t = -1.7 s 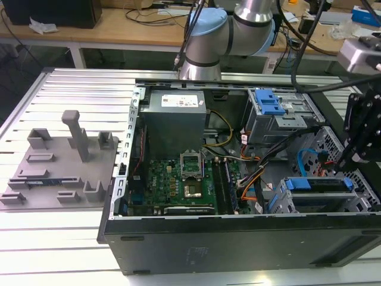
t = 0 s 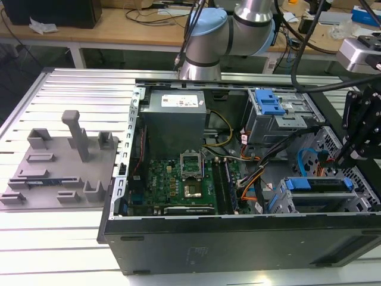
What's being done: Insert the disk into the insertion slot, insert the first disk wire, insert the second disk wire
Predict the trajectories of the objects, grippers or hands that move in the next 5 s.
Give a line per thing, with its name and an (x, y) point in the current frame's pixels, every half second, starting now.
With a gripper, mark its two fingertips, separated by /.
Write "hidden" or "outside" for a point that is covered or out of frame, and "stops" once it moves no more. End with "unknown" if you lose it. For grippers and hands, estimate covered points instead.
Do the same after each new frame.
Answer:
gripper: (345, 161)/(347, 164) (342, 156)/(343, 159) (342, 158)/(344, 161) (342, 161)/(343, 164) (341, 164)/(343, 167) (340, 166)/(341, 169) (339, 169)/(341, 172) (338, 170)/(340, 173) stops

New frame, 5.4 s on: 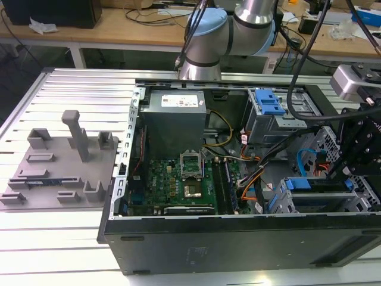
gripper: (337, 174)/(339, 177) (337, 175)/(338, 178) (336, 176)/(337, 179) (335, 177)/(337, 180) (343, 161)/(348, 171) (349, 151)/(355, 161) (350, 149)/(351, 150) stops

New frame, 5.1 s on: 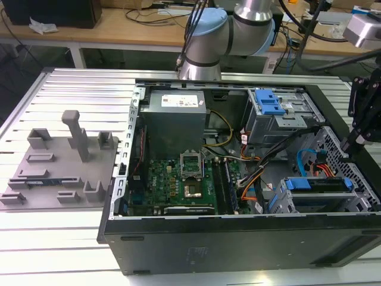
gripper: (350, 149)/(351, 149) (353, 150)/(353, 150) (347, 146)/(347, 146) (333, 143)/(337, 147) (319, 139)/(327, 147) (319, 142)/(327, 149) (319, 145)/(327, 152) (316, 147)/(324, 155) stops

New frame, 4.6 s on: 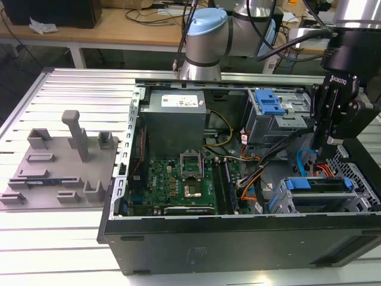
gripper: (319, 148)/(327, 156) (319, 149)/(327, 156) (319, 149)/(327, 157) (319, 150)/(327, 158) (321, 153)/(325, 157) (324, 158)/(326, 160) (324, 160)/(326, 162) (326, 166)/(328, 169) (325, 169)/(327, 171) stops

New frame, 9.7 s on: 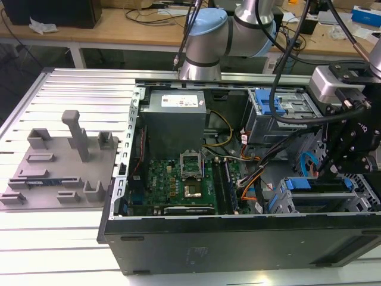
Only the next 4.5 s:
gripper: (326, 172)/(327, 175) (326, 172)/(327, 175) (326, 173)/(328, 176) (325, 175)/(327, 178) (324, 178)/(326, 181) (326, 172)/(329, 178) (336, 154)/(340, 161) (343, 149)/(343, 150) stops

